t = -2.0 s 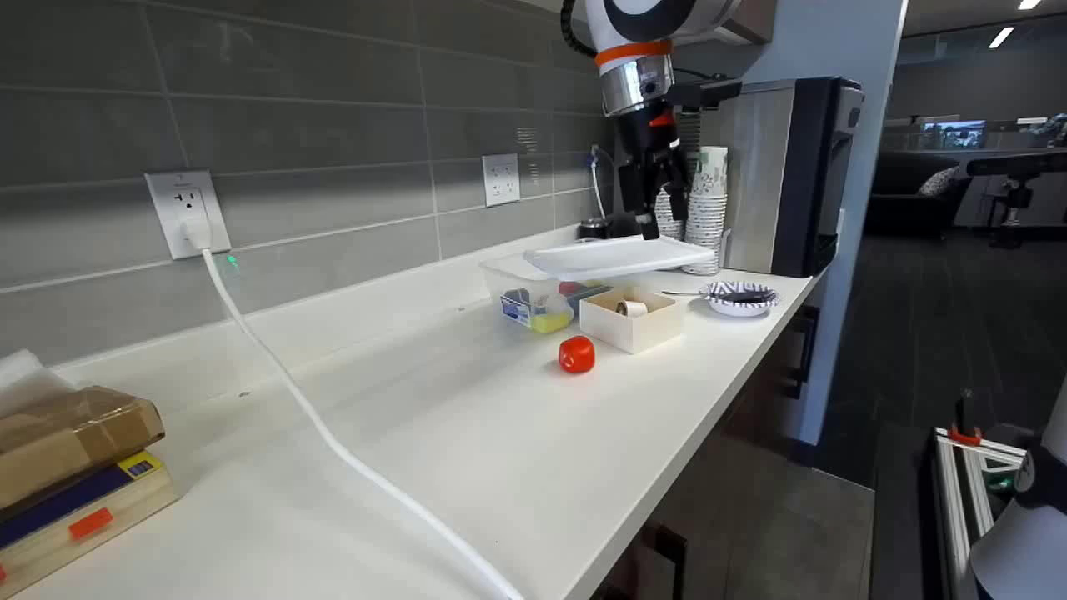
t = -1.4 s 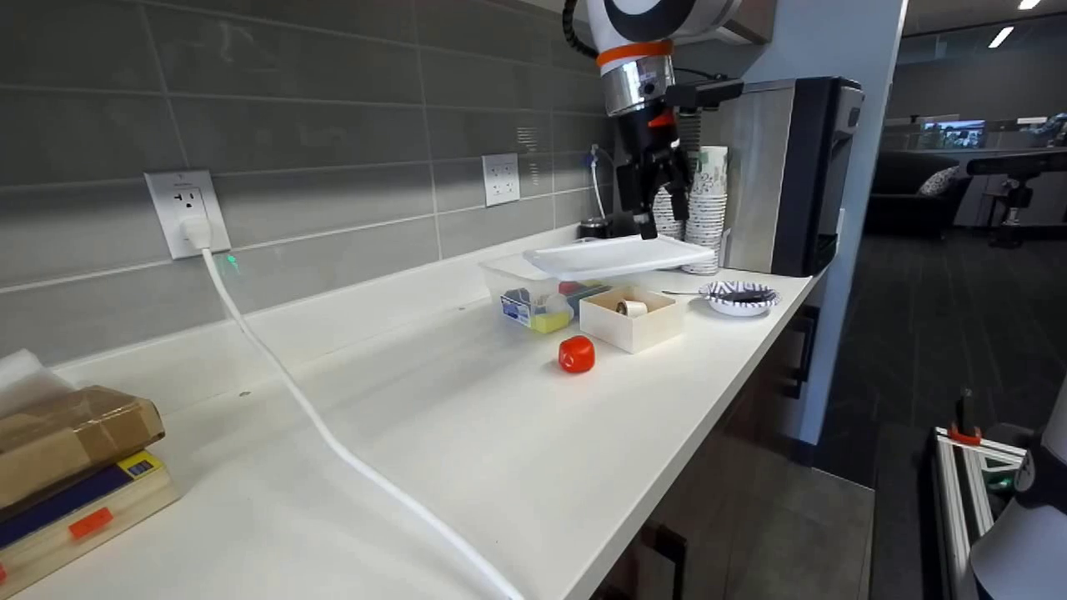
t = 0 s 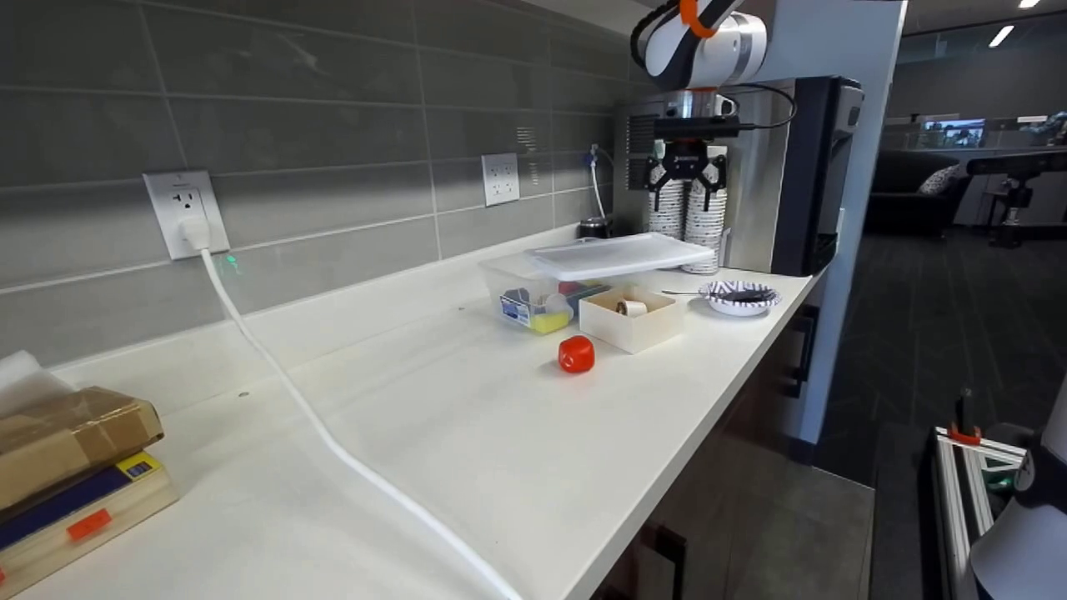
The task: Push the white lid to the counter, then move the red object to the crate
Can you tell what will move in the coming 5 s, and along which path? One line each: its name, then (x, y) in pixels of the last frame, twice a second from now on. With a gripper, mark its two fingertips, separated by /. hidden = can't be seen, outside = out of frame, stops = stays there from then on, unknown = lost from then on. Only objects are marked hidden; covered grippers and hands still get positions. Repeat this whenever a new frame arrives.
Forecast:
white plastic lid: (620, 255) (620, 255) (620, 255) (600, 261) (585, 266) (580, 268) (579, 268) (570, 272) (560, 282) (546, 291) (540, 306)
gripper: (705, 211)/(660, 211) (718, 227)/(677, 223) (705, 250)/(672, 243) (668, 258)/(637, 251) (646, 257)/(615, 249) (647, 252)/(615, 248) (646, 242)/(614, 240) (637, 244)/(605, 245) (621, 247)/(586, 249) (600, 252)/(562, 257) (579, 263)/(538, 271)

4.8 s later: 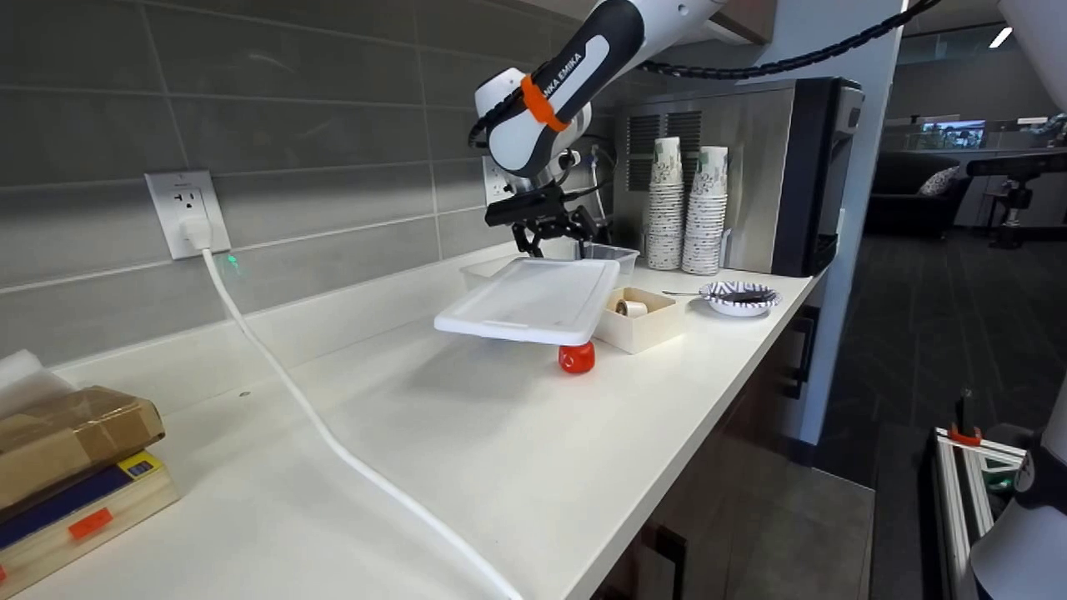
white plastic lid: (535, 298) (546, 319) (568, 337) (590, 355) (600, 363) (600, 363) (600, 363) (614, 378) (625, 390) stops
small red block: hidden hidden hidden hidden hidden hidden hidden hidden (538, 292) (535, 287) (530, 267)
gripper: (586, 258)/(546, 265) (574, 272)/(532, 283) (561, 277)/(517, 292) (569, 272)/(526, 286) (576, 253)/(535, 256) (575, 265)/(535, 262) (564, 285)/(524, 284) (560, 291)/(524, 291) (550, 291)/(530, 290) (548, 288)/(528, 287) (540, 264)/(520, 263)

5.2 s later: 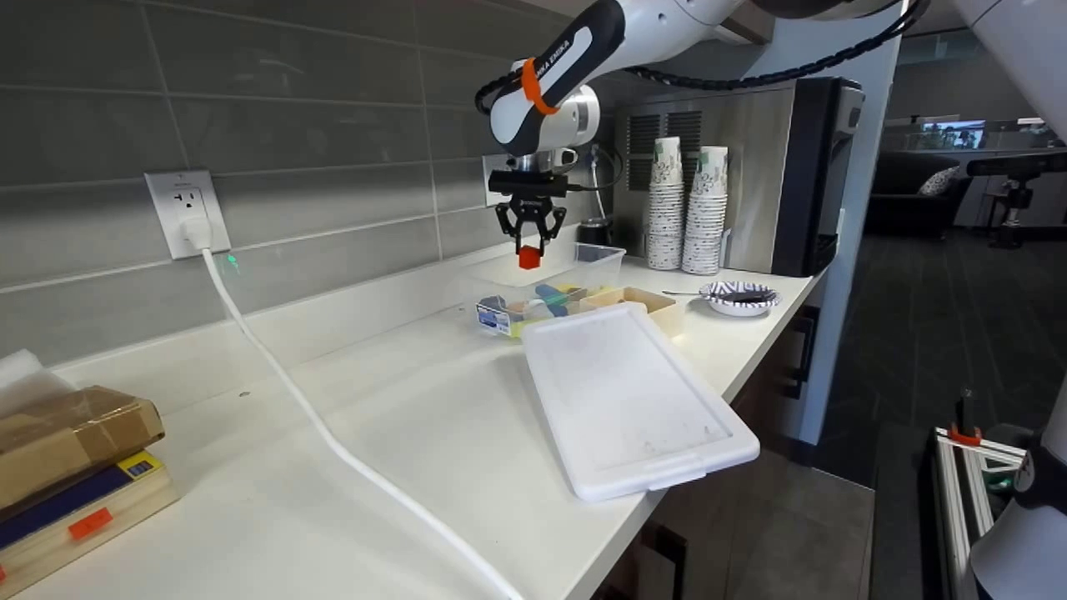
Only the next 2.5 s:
small red block: (528, 257) (557, 250) (590, 255) (615, 274) (621, 295) hidden
gripper: (542, 254)/(521, 253) (571, 245)/(548, 244) (605, 250)/(581, 250) (630, 268)/(605, 269) (637, 289)/(612, 290) (641, 297)/(600, 298)

